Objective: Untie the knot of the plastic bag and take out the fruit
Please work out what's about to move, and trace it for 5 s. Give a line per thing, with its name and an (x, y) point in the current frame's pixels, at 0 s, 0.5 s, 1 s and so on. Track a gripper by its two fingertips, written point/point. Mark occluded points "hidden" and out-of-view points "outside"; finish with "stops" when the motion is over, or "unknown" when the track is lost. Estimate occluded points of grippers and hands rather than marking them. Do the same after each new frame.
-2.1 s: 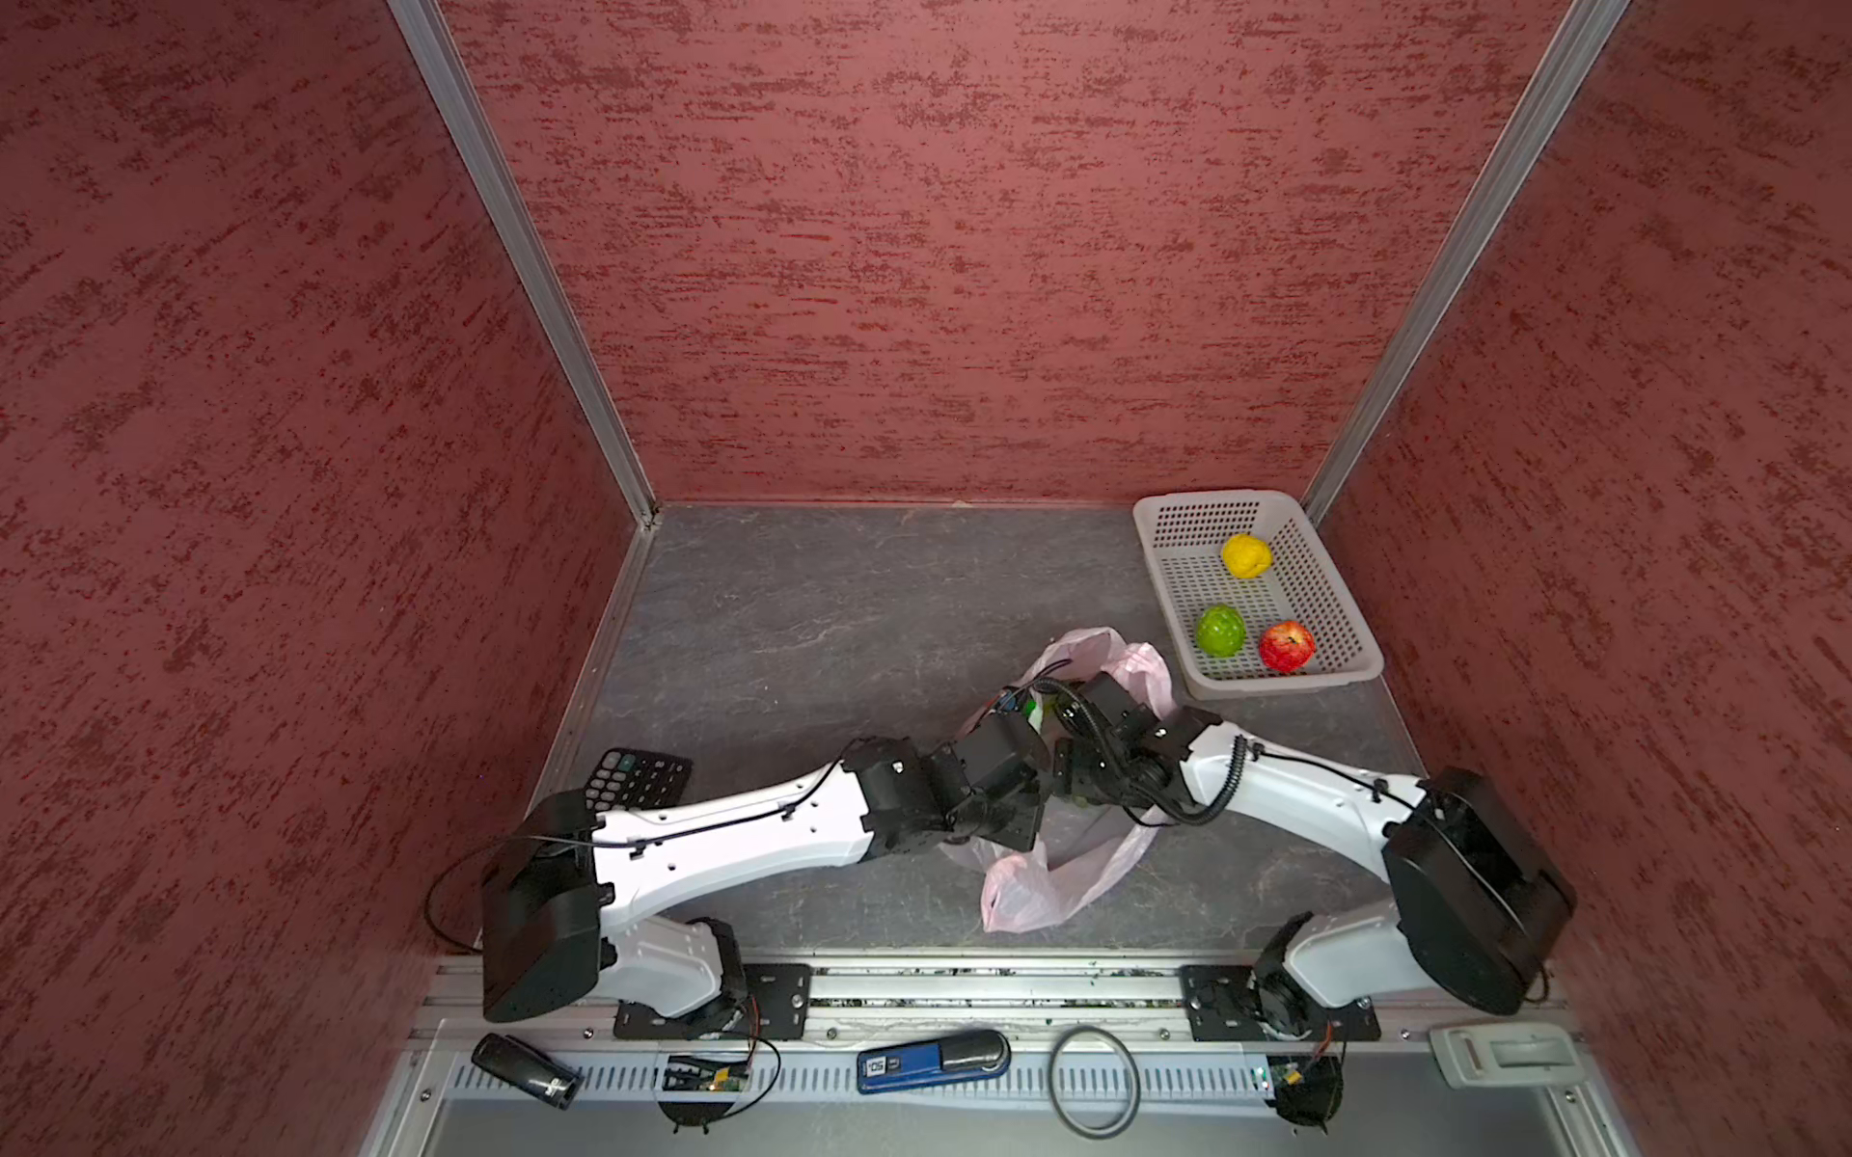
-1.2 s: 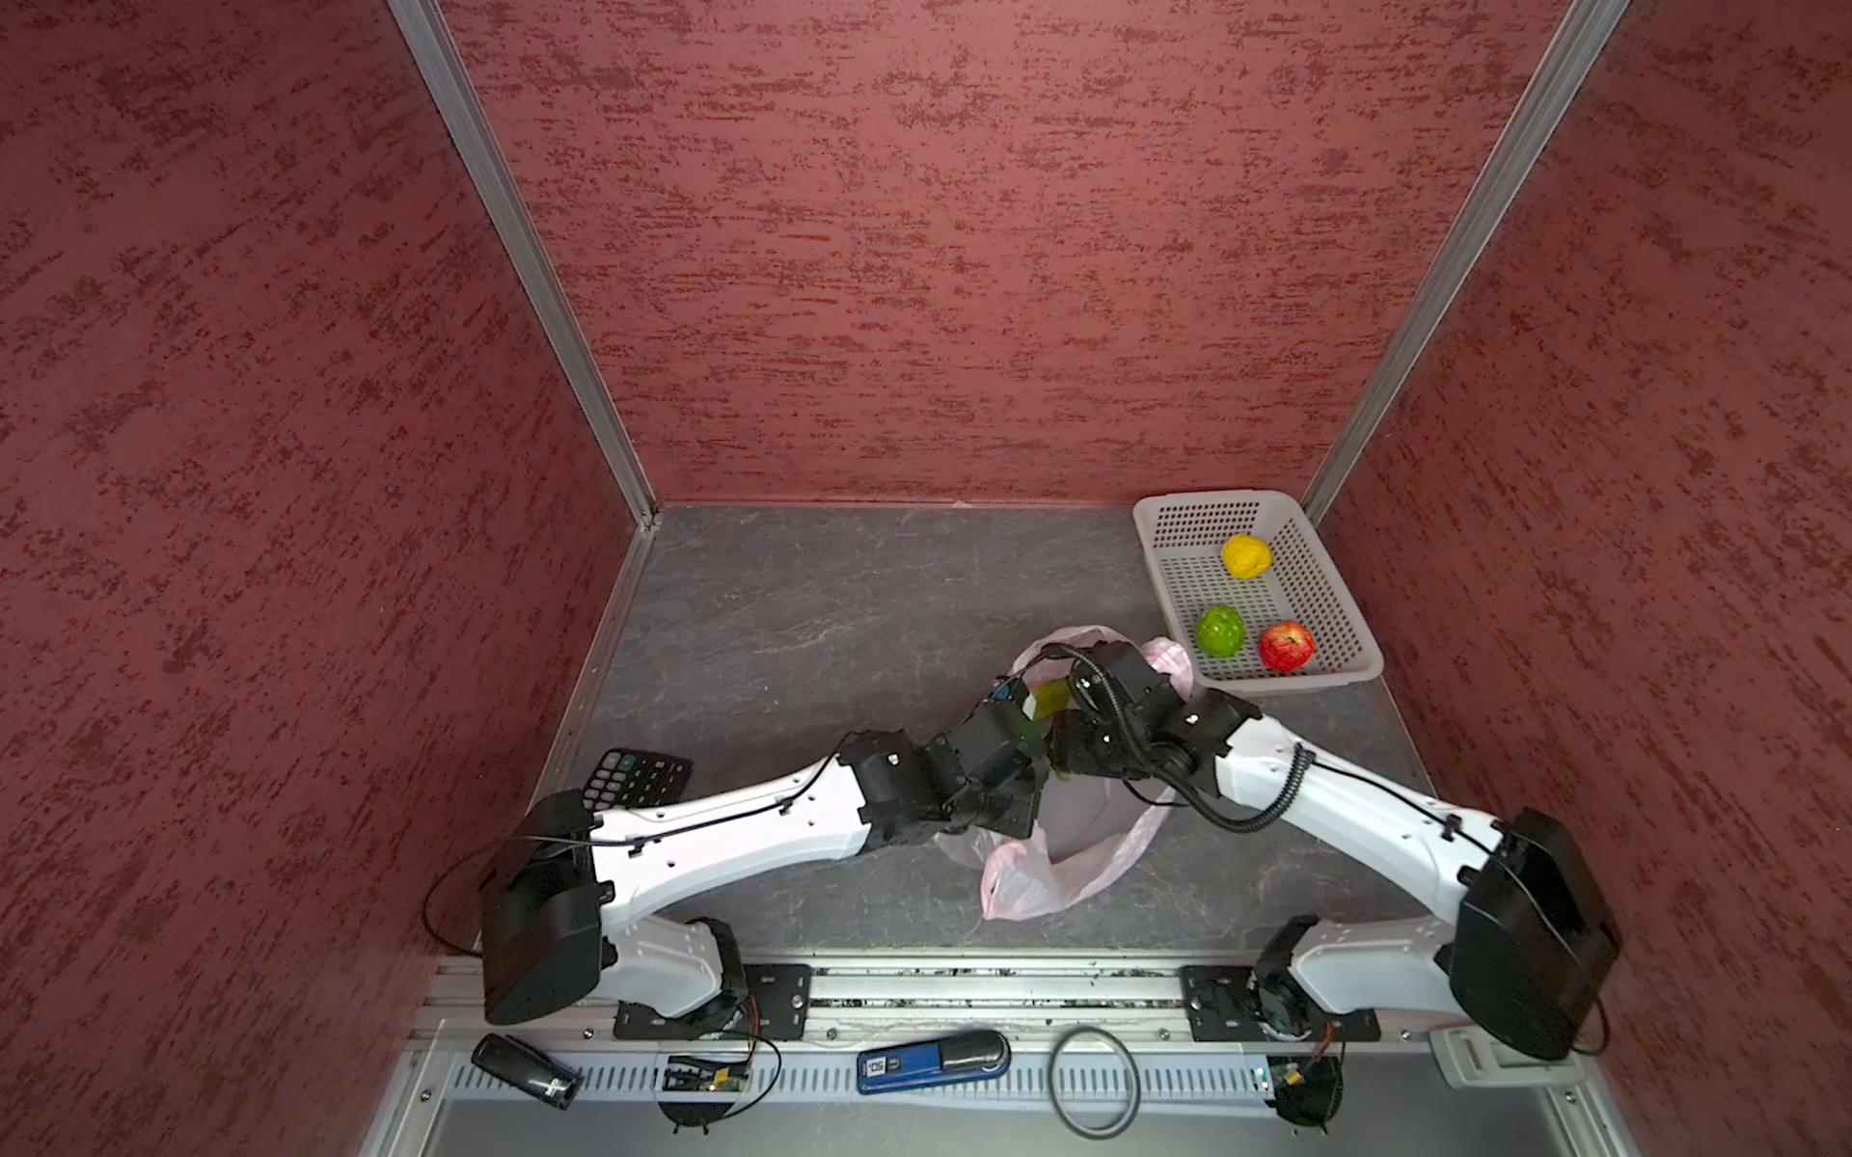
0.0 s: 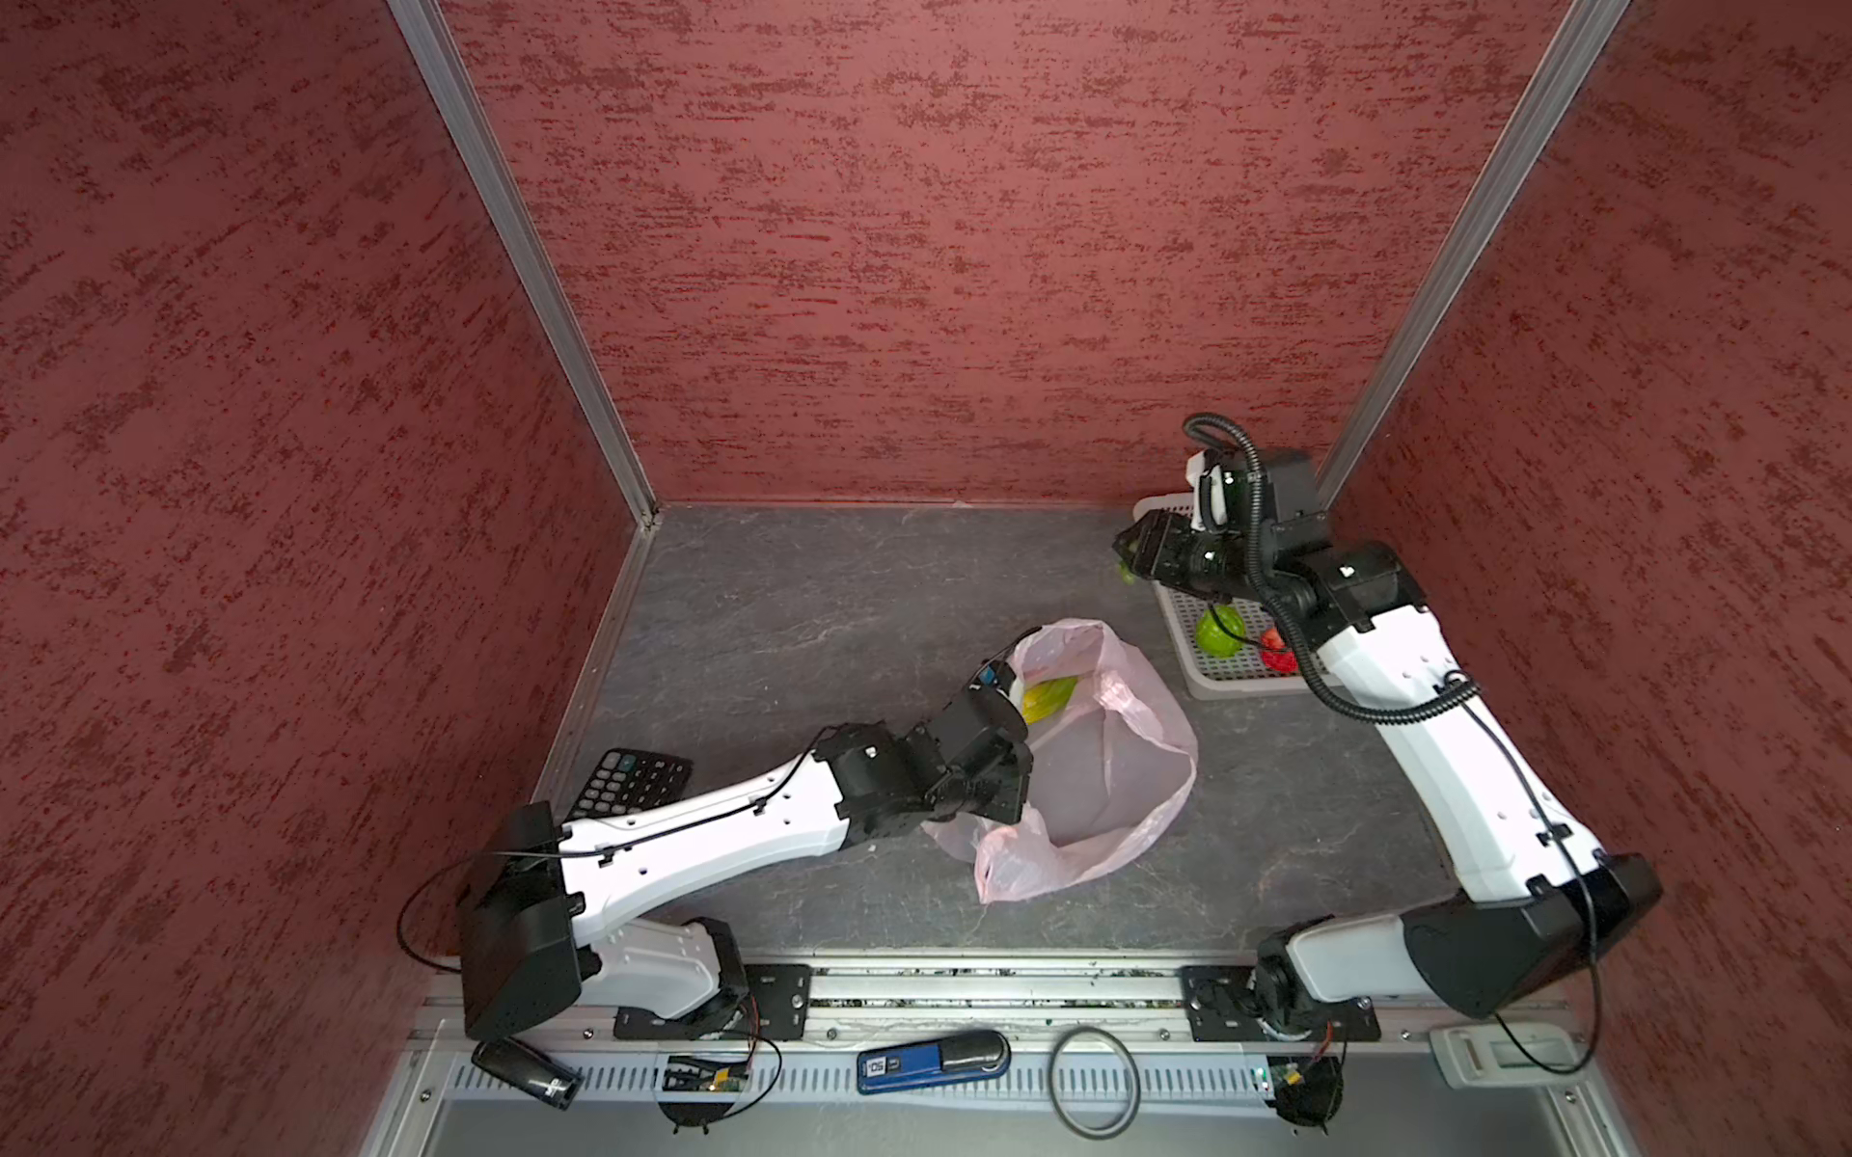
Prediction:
pink plastic bag: (1074, 767) (1074, 767) (1072, 767) (1071, 767) (1073, 766) (1076, 764) (1073, 764) (1069, 766) (1060, 780) (1050, 793) (1045, 798)
dark purple round fruit: (1129, 547) (1174, 555) (1190, 572) (1186, 589) (1184, 588) (1184, 590) hidden (1184, 590) stops
robot's left gripper: (1020, 774)/(1021, 774) (1020, 774)/(1021, 774) (1017, 773)/(1018, 773) (1011, 770)/(1012, 770) (1013, 773)/(1014, 773) (1002, 772)/(1004, 772) (1000, 772)/(1001, 773) (997, 771)/(998, 771) (984, 774)/(985, 774) (971, 807)/(973, 808) (963, 810)/(965, 810)
robot's right gripper: (1120, 541)/(1160, 556) (1189, 548)/(1223, 567) (1188, 566)/(1222, 582) (1190, 567)/(1232, 587) (1199, 554)/(1244, 576) (1148, 573)/(1196, 587) (1064, 688)/(1104, 693) (1021, 773)/(1072, 765) (1013, 807)/(1063, 791) (995, 816)/(1049, 812) (985, 746)/(1038, 762)

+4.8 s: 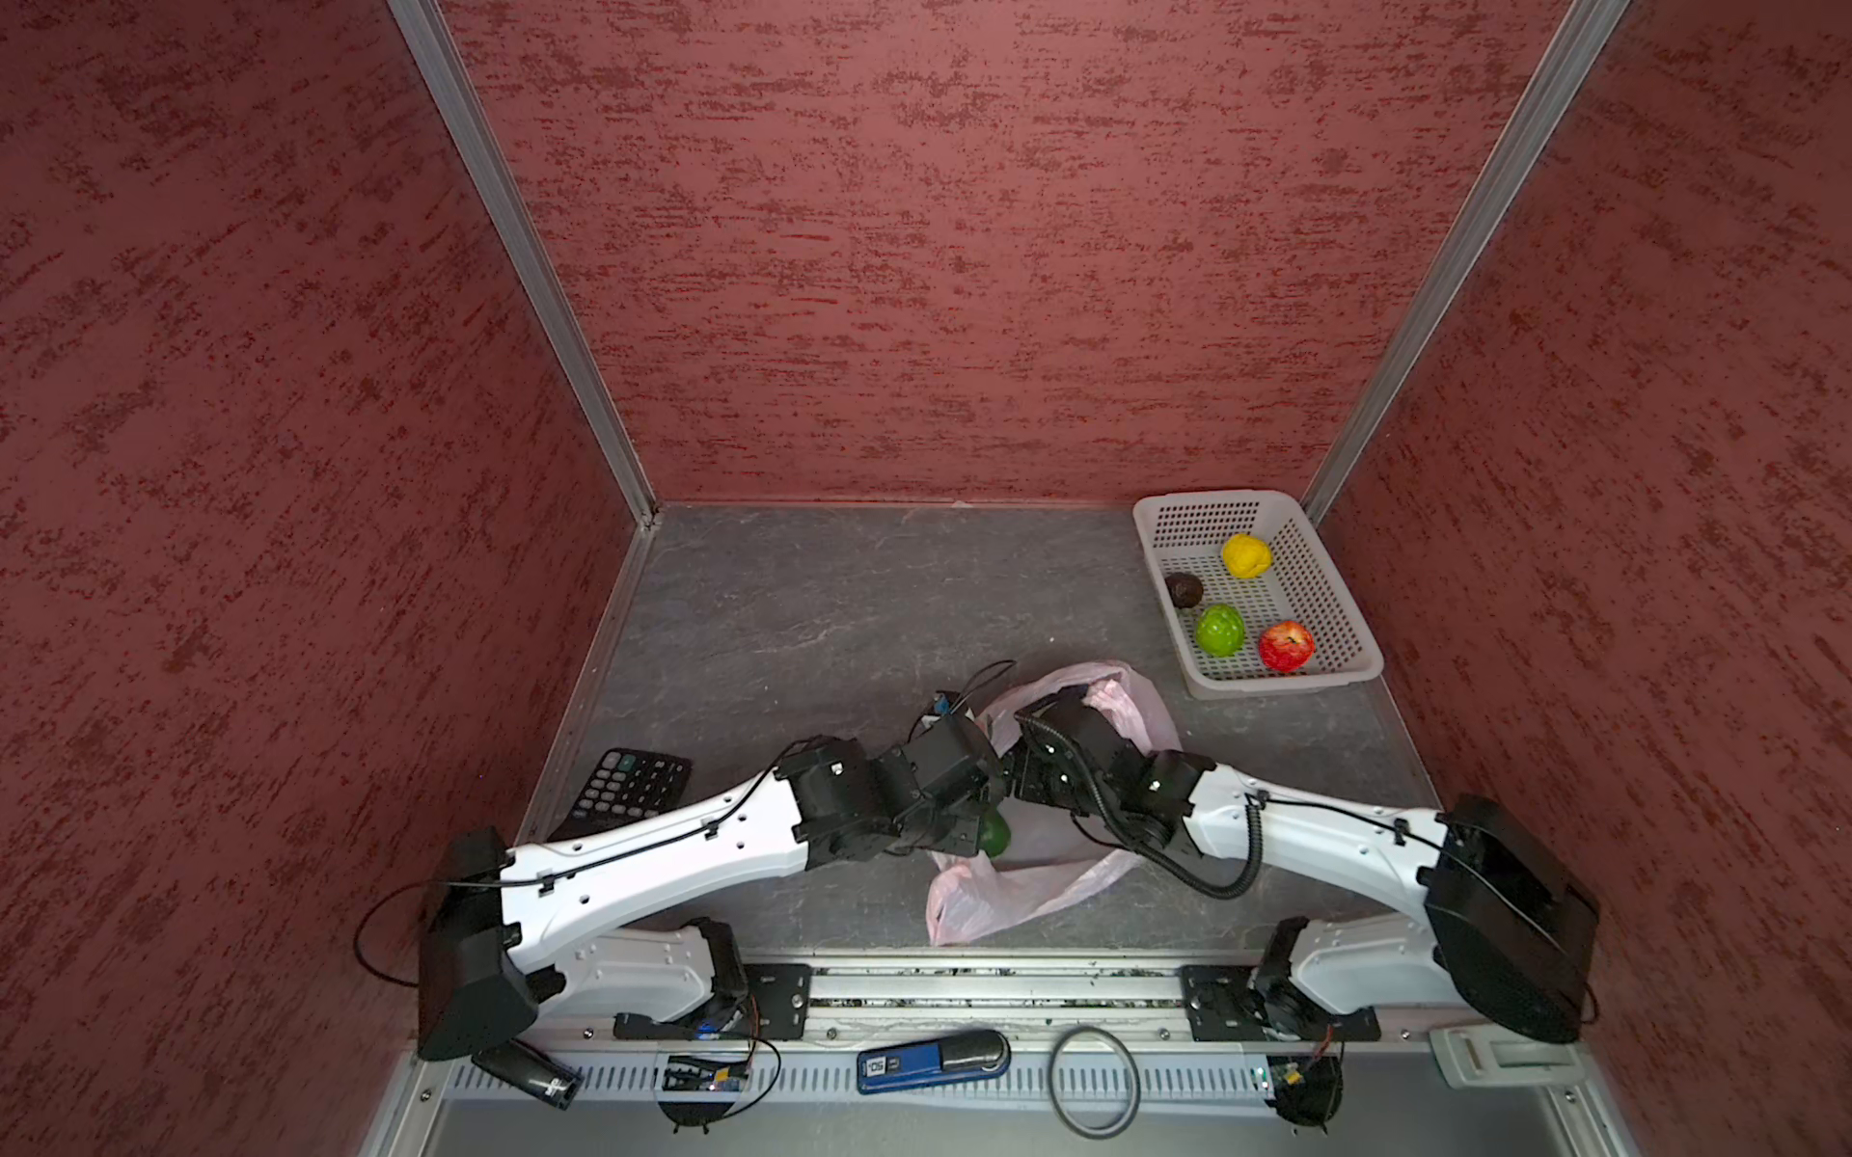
pink plastic bag: (1045, 801) (1041, 790) (1037, 782) (1037, 777) (1037, 770) (1038, 763) (1043, 760) (1049, 759) stops
mottled green fruit: hidden hidden hidden hidden hidden (1013, 706) (1067, 685) (1157, 651) (1247, 616) (1240, 604) (1233, 592)
robot's left gripper: (966, 815)/(967, 815) (960, 800)/(961, 800) (959, 793)/(961, 793) (954, 778)/(954, 778) (957, 765)/(959, 765) (955, 757)/(956, 757) (957, 757)/(958, 757) (969, 761)/(970, 761) stops
robot's right gripper: (985, 759)/(1039, 771) (969, 733)/(1021, 750) (962, 730)/(1007, 745) (971, 736)/(1016, 744) (979, 773)/(1026, 770) (983, 751)/(1031, 743) (1036, 617)/(1087, 619) (1183, 575)/(1232, 600) (1234, 590)/(1277, 619) (1244, 574)/(1295, 606) (1241, 552)/(1293, 584)

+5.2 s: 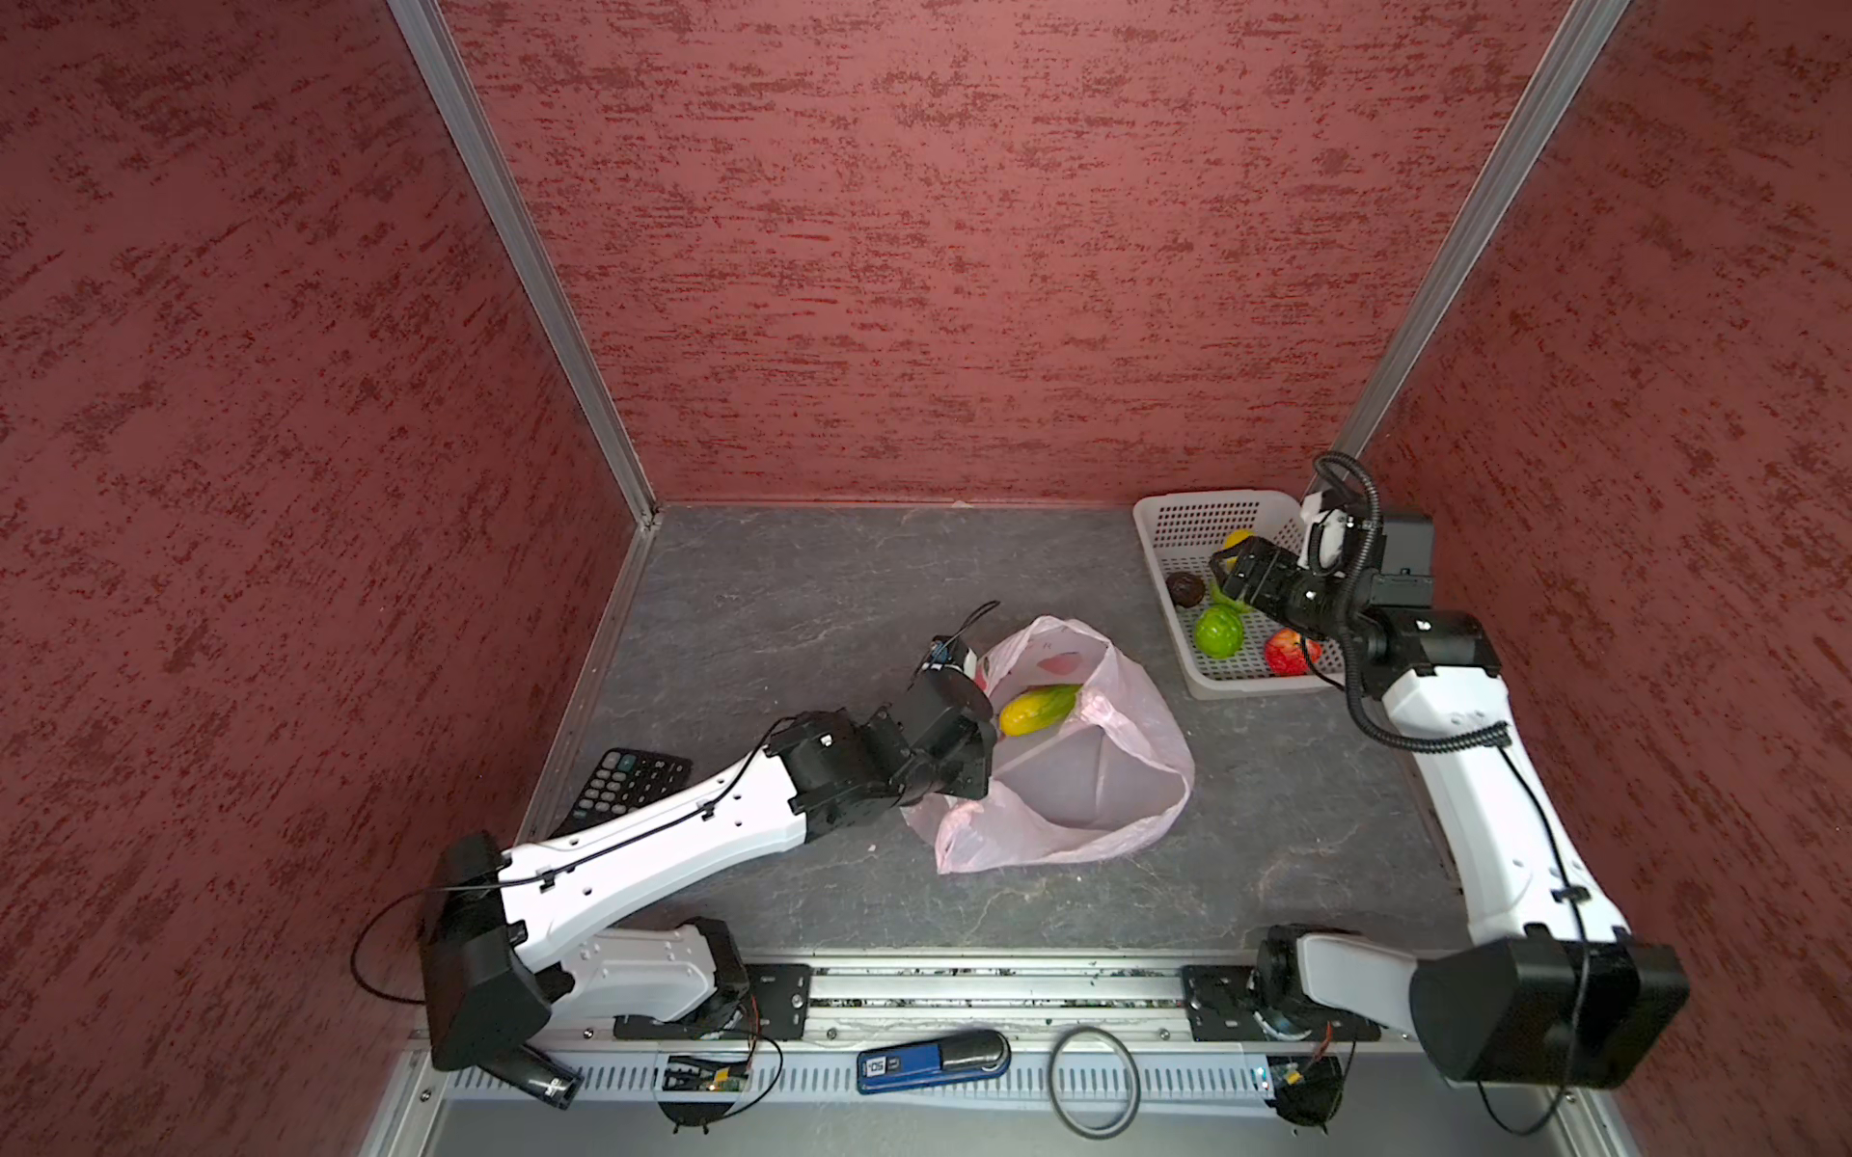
robot's right gripper: (1211, 560)/(1264, 587) (1103, 618)/(1146, 631) (1016, 725)/(1061, 727) (1012, 776)/(1070, 766) (1050, 748)/(1110, 734) (1046, 771)/(1098, 756) (1012, 768)/(1065, 761) (1011, 706)/(1060, 725) (1008, 697)/(1055, 724) (1019, 706)/(1047, 721) (1011, 701)/(1038, 715)

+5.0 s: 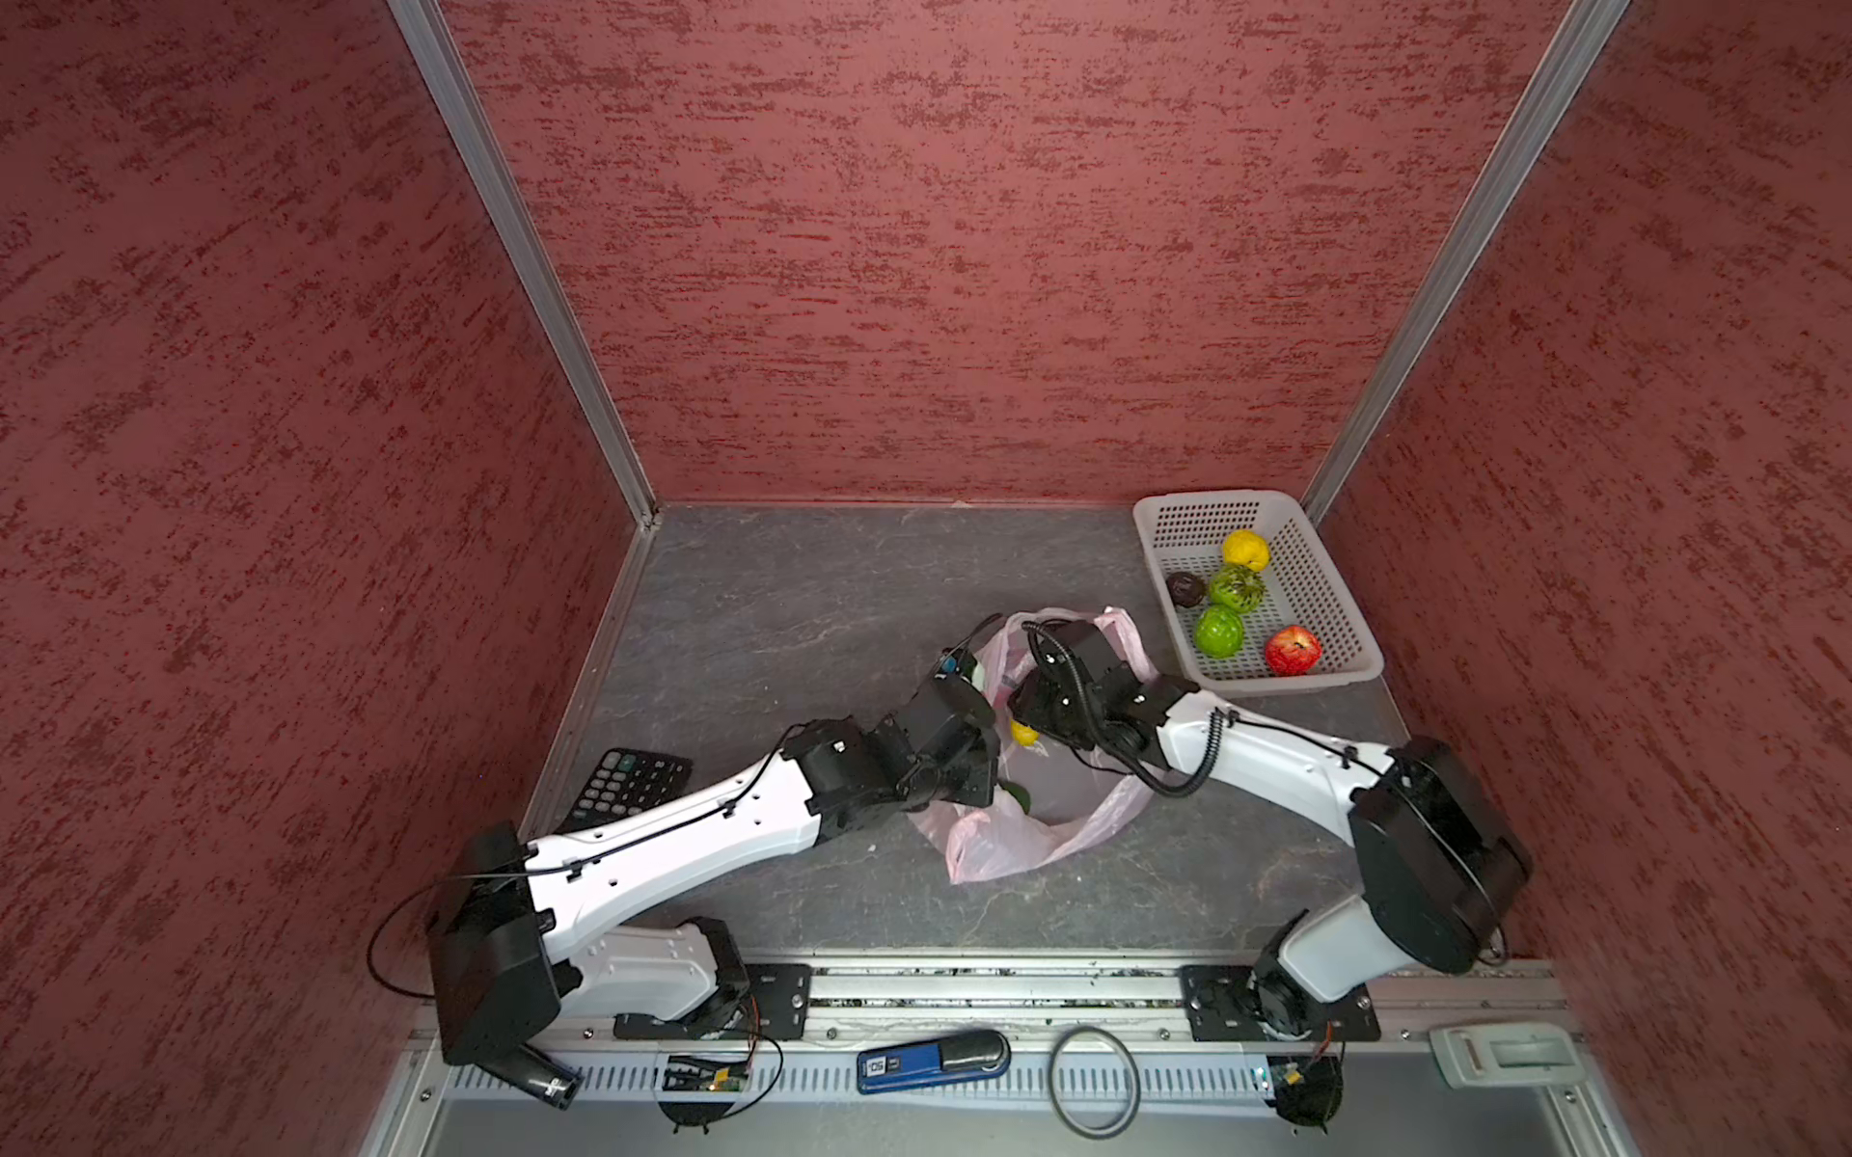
yellow-green mango: (1027, 714) (1036, 726) (1050, 716) (1100, 615) (1223, 573) (1249, 616) (1248, 642) stops
robot's right gripper: (1011, 701)/(1038, 715) (1015, 729)/(1044, 739) (1028, 736)/(1059, 741) (1072, 599)/(1102, 609) (1209, 571)/(1236, 590) (1254, 602)/(1279, 621) (1249, 601)/(1290, 629) (1183, 570)/(1227, 590) (1077, 627)/(1119, 636) (1015, 745)/(1059, 739) (1021, 780)/(1067, 760)

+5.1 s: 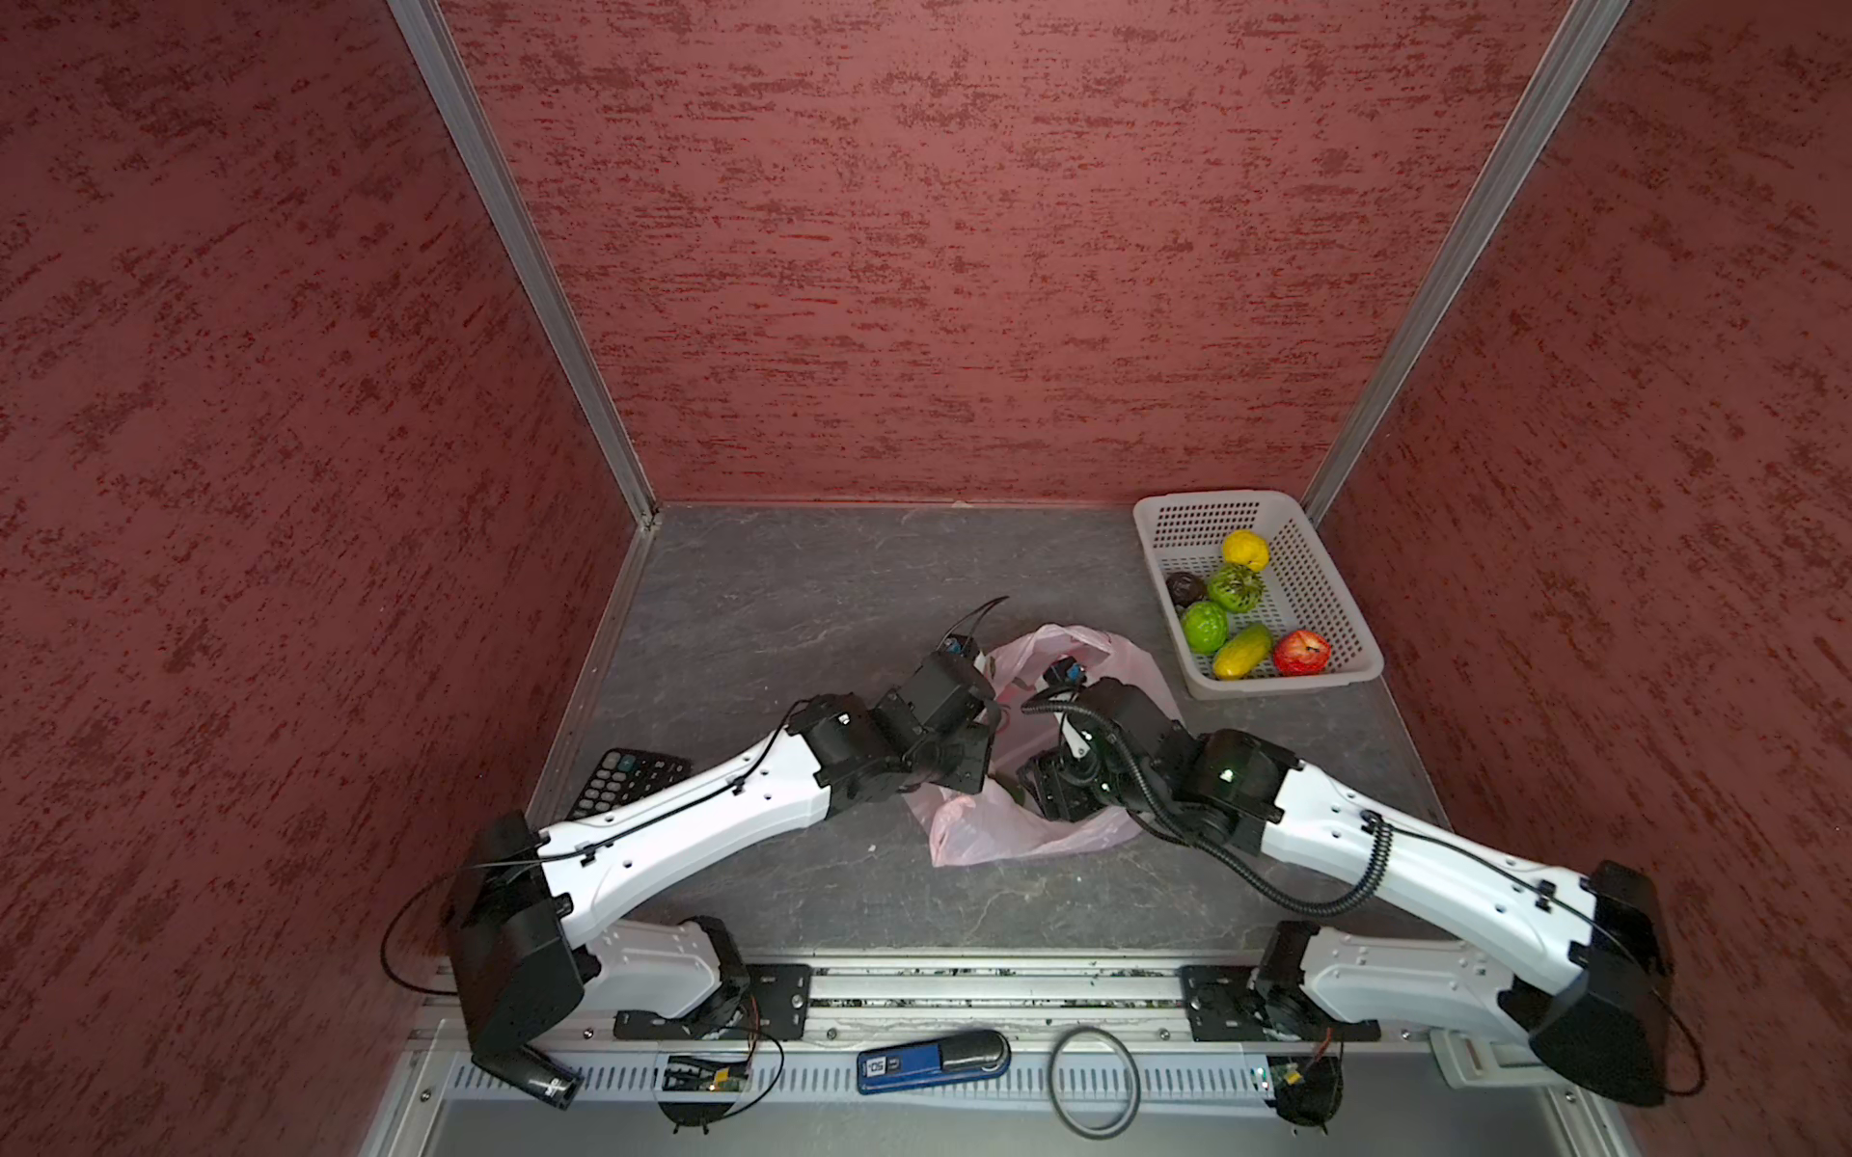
dark green avocado: (1004, 795) (998, 805) (992, 815) (992, 819) (995, 819) (1010, 792) (1024, 766) (1074, 662) (1165, 592) (1213, 586) (1251, 596)
robot's left gripper: (974, 747)/(976, 747) (970, 758)/(971, 759) (960, 800)/(961, 800) (954, 792)/(955, 792) (956, 786)/(958, 786) (962, 781)/(963, 781) (968, 772)/(970, 773) stops
robot's right gripper: (1018, 778)/(1064, 756) (1013, 824)/(1055, 804) (978, 816)/(1028, 805) (950, 803)/(1004, 791) (962, 796)/(998, 788) (987, 788)/(1023, 780) (995, 757)/(1032, 749) (1047, 638)/(1083, 639) (1135, 558)/(1169, 568) (1236, 565)/(1269, 584) (1275, 570)/(1314, 593)

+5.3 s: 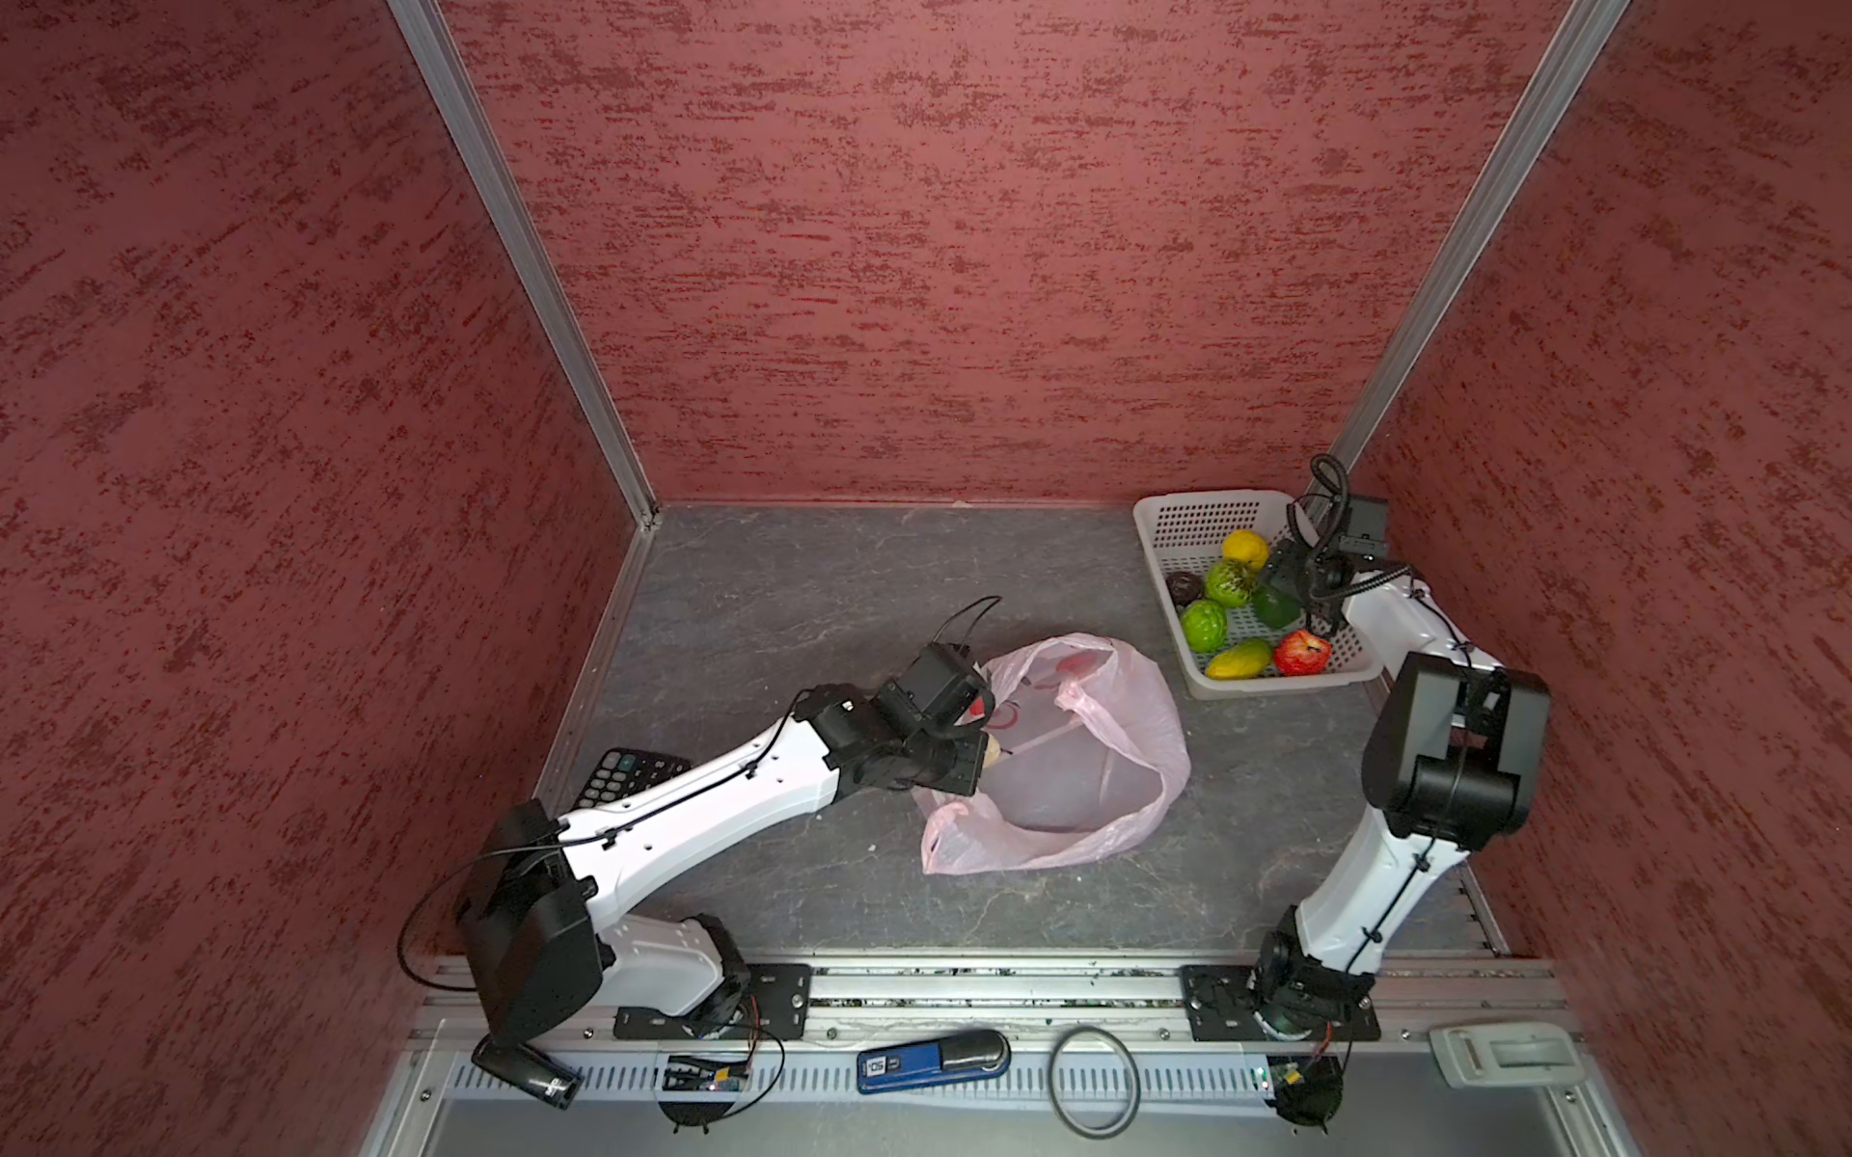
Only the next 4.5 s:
robot's right gripper: (1275, 569)/(1326, 598) (1271, 544)/(1322, 573) (1177, 567)/(1229, 585) (1049, 688)/(1095, 685) (996, 779)/(1050, 760) (1004, 823)/(1056, 796) (999, 799)/(1049, 783) (965, 772)/(1024, 771) (944, 736)/(1005, 743) (963, 727)/(1025, 735)

